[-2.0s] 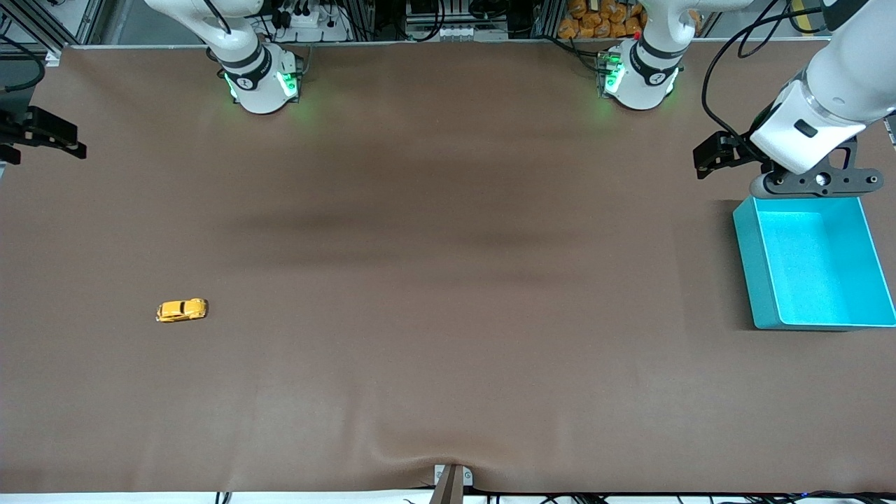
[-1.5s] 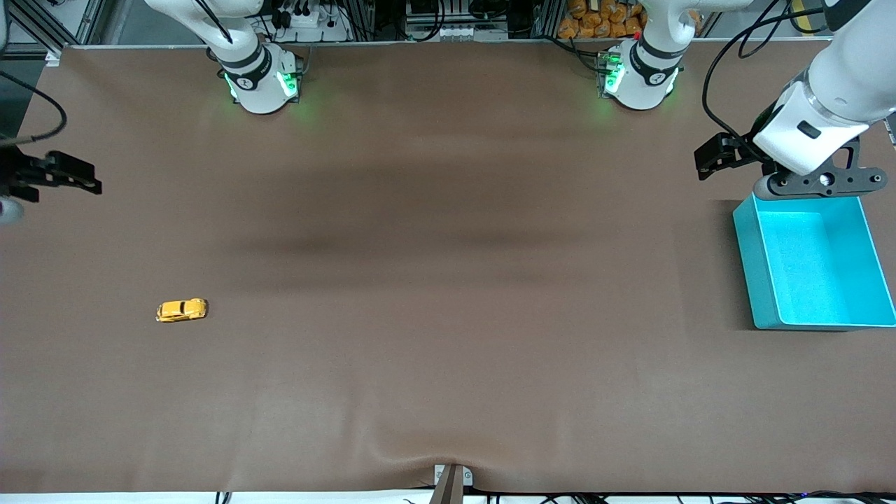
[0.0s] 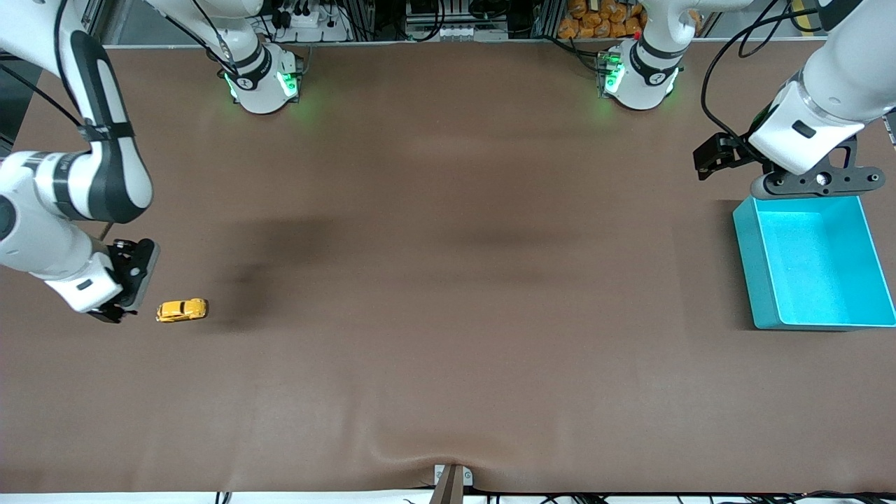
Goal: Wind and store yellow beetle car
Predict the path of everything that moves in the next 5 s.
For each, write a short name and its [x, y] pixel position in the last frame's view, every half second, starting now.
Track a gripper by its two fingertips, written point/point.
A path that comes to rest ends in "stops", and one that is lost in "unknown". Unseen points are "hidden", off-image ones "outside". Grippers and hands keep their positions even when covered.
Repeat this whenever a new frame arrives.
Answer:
yellow beetle toy car: [182, 309] [182, 309] [182, 309] [182, 309] [182, 310] [178, 312] [167, 310] [150, 307] [126, 300] [106, 290] [127, 286]
robot's right gripper: [131, 311]/[146, 270] [150, 313]/[159, 275] [166, 321]/[174, 285] [169, 325]/[177, 289] [174, 321]/[179, 300] [177, 320]/[180, 304] [169, 320]/[173, 303] [144, 315]/[150, 299] [117, 308]/[123, 292] [92, 295]/[98, 280] [89, 299]/[97, 269]

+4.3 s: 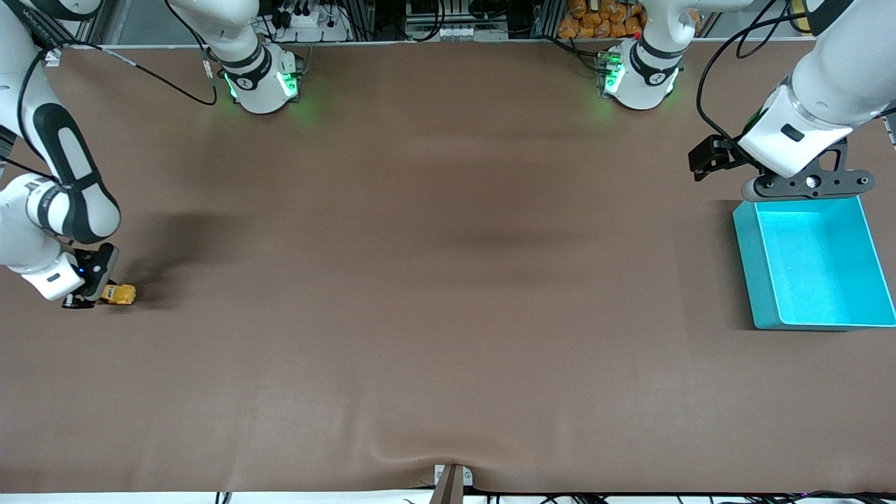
yellow beetle toy car: [112, 294] [98, 284] [202, 288] [362, 287] [524, 281] [609, 272] [647, 269] stops
robot's left gripper: [699, 176]/[758, 174] [699, 176]/[758, 174] [698, 176]/[758, 174] [697, 177]/[756, 175] [696, 179]/[755, 176] [691, 186]/[747, 178] [674, 215]/[718, 190] [661, 244]/[689, 210] [656, 263]/[674, 225] [658, 284]/[664, 247] [661, 293]/[663, 256]
robot's right gripper: [103, 301]/[109, 285] [91, 294]/[97, 274] [79, 305]/[87, 269] [121, 329]/[125, 291] [178, 343]/[186, 304] [202, 344]/[214, 304] [206, 341]/[219, 302] [175, 318]/[202, 281] [109, 272]/[153, 241] [79, 222]/[133, 203] [67, 196]/[123, 189]

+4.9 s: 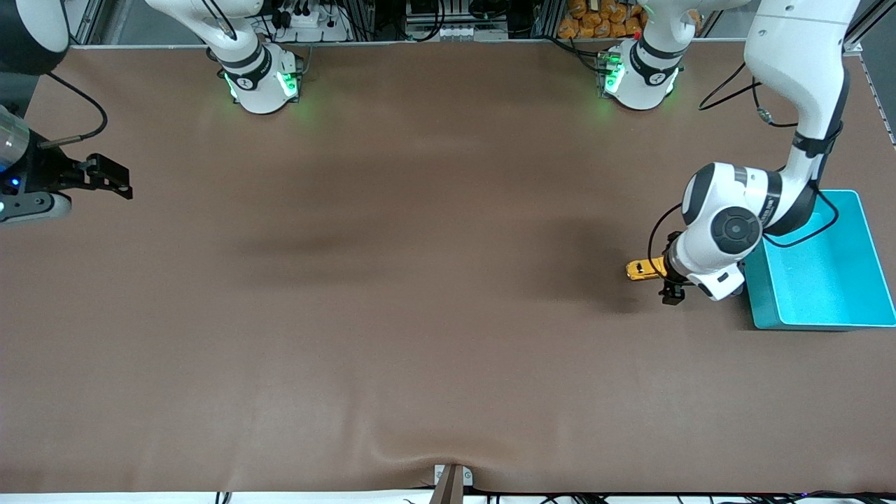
yellow beetle toy car: [650, 269] [650, 269] [650, 269] [650, 272] [652, 274] [682, 267] [766, 256] [779, 257] [792, 257] stops
robot's left gripper: [663, 293]/[666, 256] [656, 288]/[658, 252] [652, 288]/[653, 253] [648, 285]/[647, 260] [649, 282]/[649, 265] [683, 274]/[688, 256] [764, 260]/[776, 244] [811, 240]/[828, 229] [803, 252]/[819, 243] [794, 259]/[810, 250] [792, 260]/[808, 252]
robot's right gripper: [72, 203]/[128, 193] [47, 181]/[107, 176] [40, 171]/[96, 165] [38, 171]/[92, 171] [38, 169]/[95, 169] [38, 169]/[97, 169] [41, 169]/[100, 169] [45, 167]/[103, 168] stops

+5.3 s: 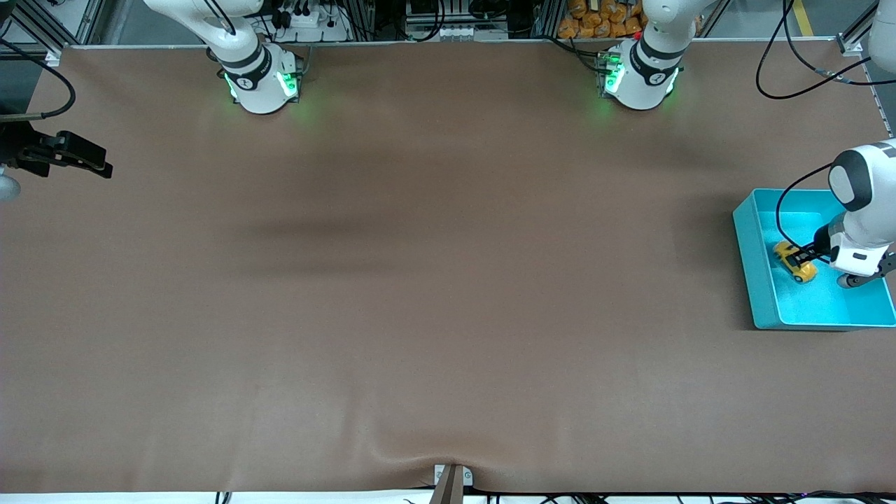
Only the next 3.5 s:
robot's left gripper: [792, 262]/[809, 253] [799, 272]/[833, 254] [822, 271]/[865, 253] [804, 239]/[864, 223] [748, 199]/[811, 194] [714, 167]/[778, 167] [702, 160]/[763, 164] [711, 156]/[772, 160]

